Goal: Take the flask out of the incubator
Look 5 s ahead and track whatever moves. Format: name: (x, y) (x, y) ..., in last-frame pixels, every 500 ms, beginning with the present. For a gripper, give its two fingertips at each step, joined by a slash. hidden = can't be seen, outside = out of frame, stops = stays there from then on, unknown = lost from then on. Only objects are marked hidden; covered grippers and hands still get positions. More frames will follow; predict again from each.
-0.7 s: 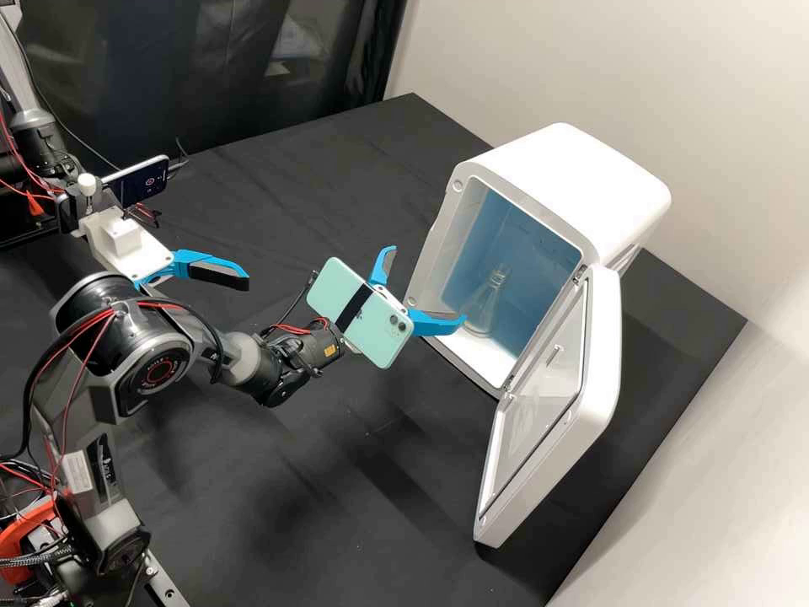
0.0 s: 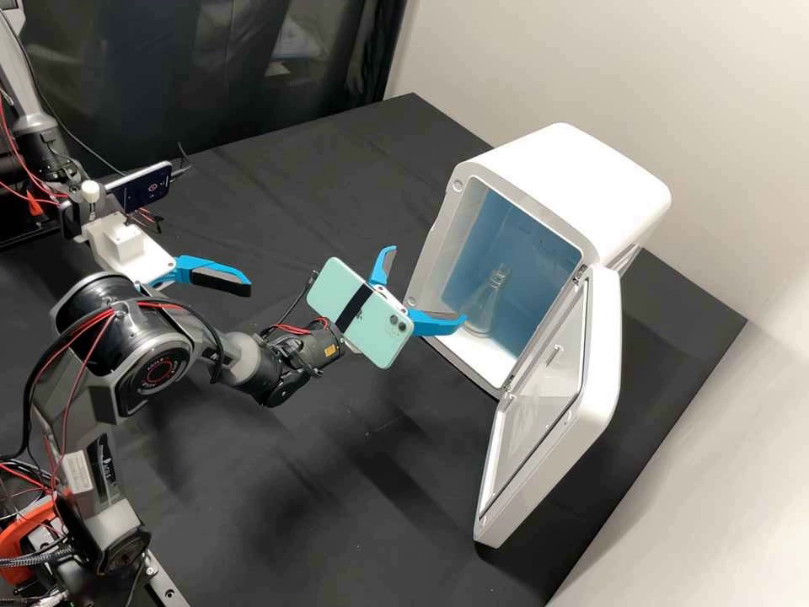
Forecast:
left gripper: (252, 291)/(162, 344) (267, 300)/(183, 354) (280, 294)/(201, 351) (291, 280)/(218, 341) (293, 260)/(233, 323) (297, 239)/(241, 302) stops
right gripper: (396, 247)/(465, 317) (396, 247)/(465, 317) (396, 247)/(465, 317) (396, 247)/(465, 317) (396, 247)/(465, 317) (396, 247)/(465, 317) (403, 255)/(471, 325) (422, 281)/(485, 353) (440, 295)/(498, 368) (447, 284)/(503, 354) (452, 278)/(507, 345)

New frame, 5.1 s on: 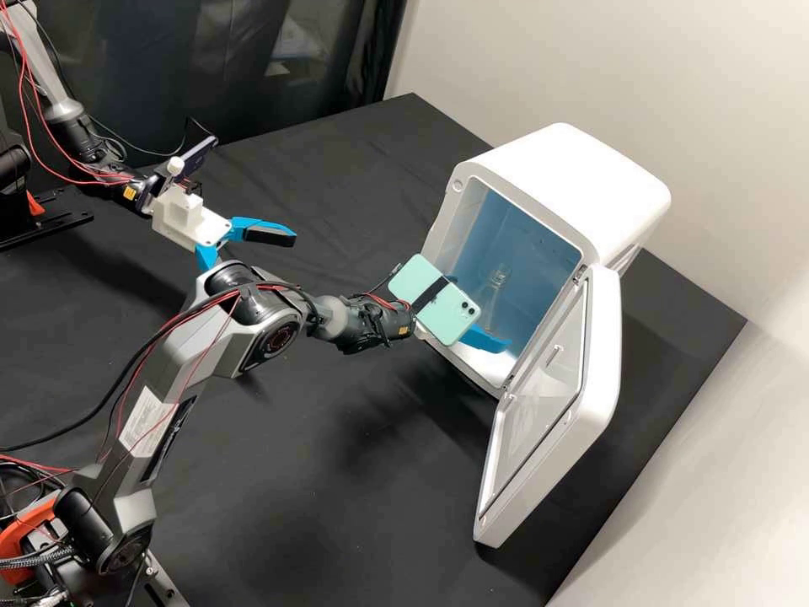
right gripper: (453, 278)/(508, 345) (466, 266)/(523, 330) (469, 258)/(524, 322) (473, 253)/(529, 315) (473, 262)/(522, 317) (480, 272)/(517, 311) (487, 278)/(513, 305) (493, 285)/(511, 301) (489, 286)/(507, 302) (498, 280)/(515, 295) (497, 281)/(515, 296)

